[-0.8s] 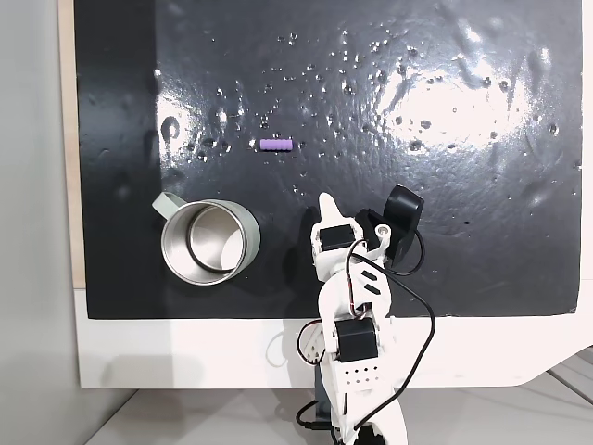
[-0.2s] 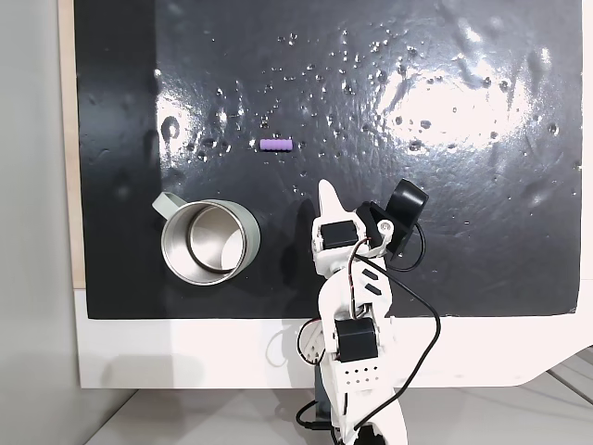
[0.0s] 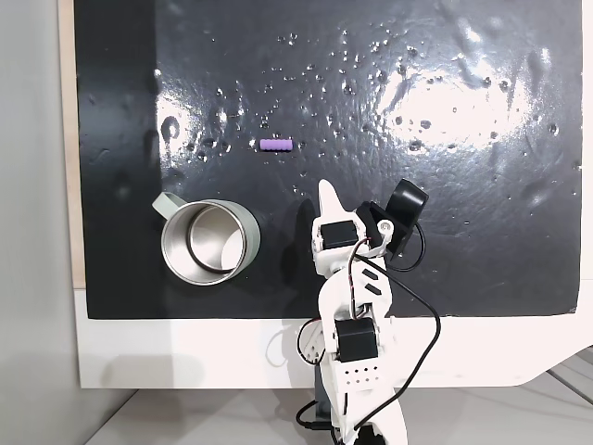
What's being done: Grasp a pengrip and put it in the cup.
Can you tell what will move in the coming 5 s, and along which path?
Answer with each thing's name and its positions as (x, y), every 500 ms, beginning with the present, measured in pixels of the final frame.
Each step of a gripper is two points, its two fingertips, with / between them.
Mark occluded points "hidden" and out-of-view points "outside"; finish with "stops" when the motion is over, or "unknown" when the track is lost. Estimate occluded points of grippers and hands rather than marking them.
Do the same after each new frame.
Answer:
gripper: (334, 185)/(334, 185) (331, 180)/(331, 180) (310, 169)/(311, 162) (305, 160)/(316, 125) (285, 148)/(293, 115) (280, 162)/(285, 134) (277, 156)/(280, 141) (282, 157)/(282, 156) (305, 136)/(305, 135) (278, 140)/(278, 138) (213, 191)/(212, 190)

